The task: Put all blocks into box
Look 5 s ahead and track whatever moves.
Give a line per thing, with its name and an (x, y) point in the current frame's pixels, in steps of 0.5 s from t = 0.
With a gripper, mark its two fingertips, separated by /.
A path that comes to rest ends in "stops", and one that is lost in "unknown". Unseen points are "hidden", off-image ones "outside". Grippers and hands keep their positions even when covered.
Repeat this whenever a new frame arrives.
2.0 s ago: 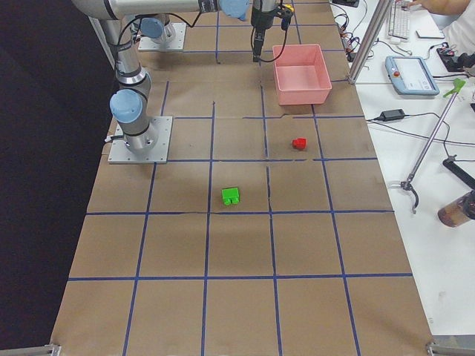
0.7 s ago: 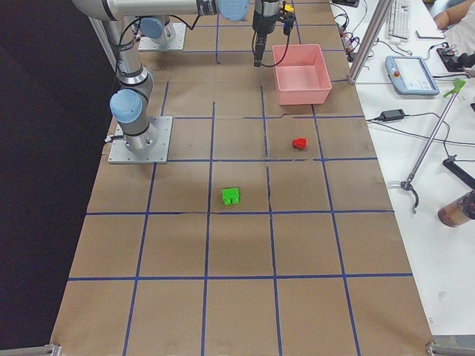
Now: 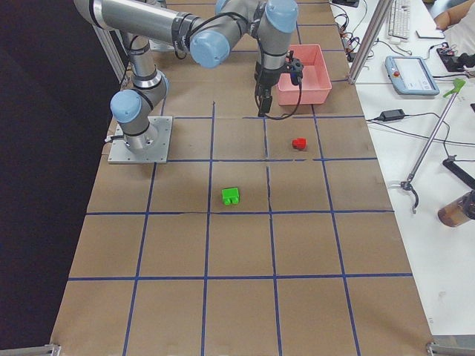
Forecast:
green block: (231, 196) (231, 196) (231, 196) (231, 196) (231, 196) (231, 196) (231, 196) (230, 195) (230, 195) (238, 186) (252, 169)
blue block: hidden hidden (238, 12) (238, 12) (238, 12) (238, 12) (245, 12) (256, 11) (268, 11) hidden hidden
robot's left gripper: outside outside outside outside outside (244, 3)/(234, 8) (245, 11)/(237, 14) (246, 11)/(242, 13) (265, 7)/(261, 9) (286, 14)/(283, 17) (295, 32)/(293, 36)
robot's right gripper: (260, 94)/(261, 113) (240, 136)/(243, 159) (225, 164)/(227, 187) (223, 175)/(224, 196) (227, 185)/(227, 204) (234, 181)/(235, 200) (236, 184)/(237, 203) (234, 185)/(235, 205) (232, 187)/(232, 206) (231, 192)/(231, 204) (236, 191)/(236, 204)

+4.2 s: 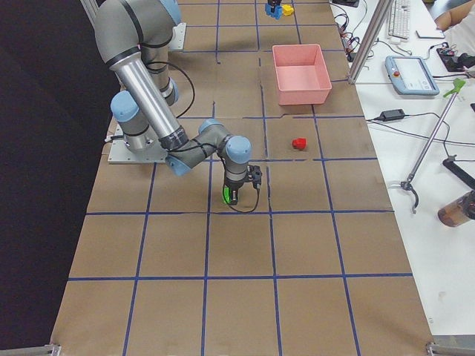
green block: (230, 195) (245, 178) (260, 161) (275, 143) (284, 117) (292, 91) (299, 70) hidden hidden hidden hidden
blue block: (273, 10) hidden hidden hidden hidden hidden (296, 61) stops
robot's left gripper: (275, 10)/(271, 12) (293, 21)/(291, 24) (297, 41)/(295, 45) (299, 30)/(296, 39) (292, 9)/(286, 16) outside outside outside/(274, 3) (288, 0)/(277, 5) (292, 3)/(280, 8) (292, 9)/(281, 13)
robot's right gripper: (231, 190)/(232, 204) (231, 192)/(231, 205) (247, 181)/(248, 195) (273, 145)/(275, 158) (287, 103)/(288, 114) (297, 69)/(298, 78) (299, 71)/(301, 79) (300, 73)/(301, 82) (305, 62)/(307, 75) (315, 67)/(316, 82) (313, 100)/(316, 116)

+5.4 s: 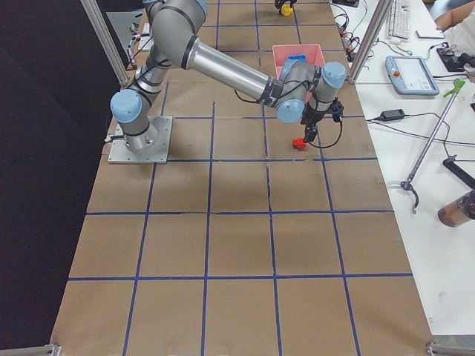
red block: (299, 143) (299, 143) (299, 143) (305, 134) (310, 124) (312, 114) (311, 102) (310, 91) (309, 82) (307, 72) (307, 66)
yellow block: (287, 10) (286, 7) (285, 5) (289, 19) (294, 33) (295, 48) (293, 64) (292, 79) stops
robot's left gripper: (292, 10)/(280, 13) (290, 9)/(282, 12) (289, 6)/(281, 8) (290, 10)/(284, 14) (293, 28)/(292, 34) (294, 47)/(295, 54) (288, 40)/(290, 49) (275, 11)/(276, 20) outside outside outside
robot's right gripper: (303, 125)/(305, 142) (300, 135)/(299, 151) (298, 139)/(297, 154) (298, 143)/(298, 149) (307, 130)/(307, 136) (312, 110)/(312, 117) (311, 106)/(312, 113) (309, 93)/(310, 99) (307, 70)/(307, 76) (306, 68)/(306, 74) (306, 62)/(306, 74)

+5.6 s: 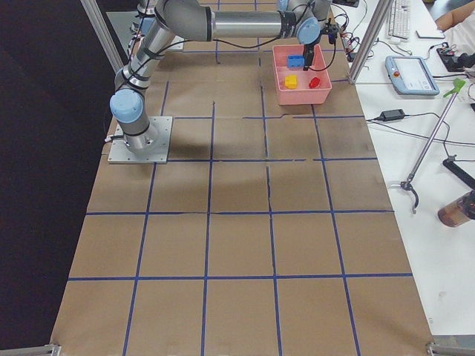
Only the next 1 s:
robot's right gripper: (304, 57)/(305, 70) (295, 58)/(296, 72) (265, 53)/(266, 67)

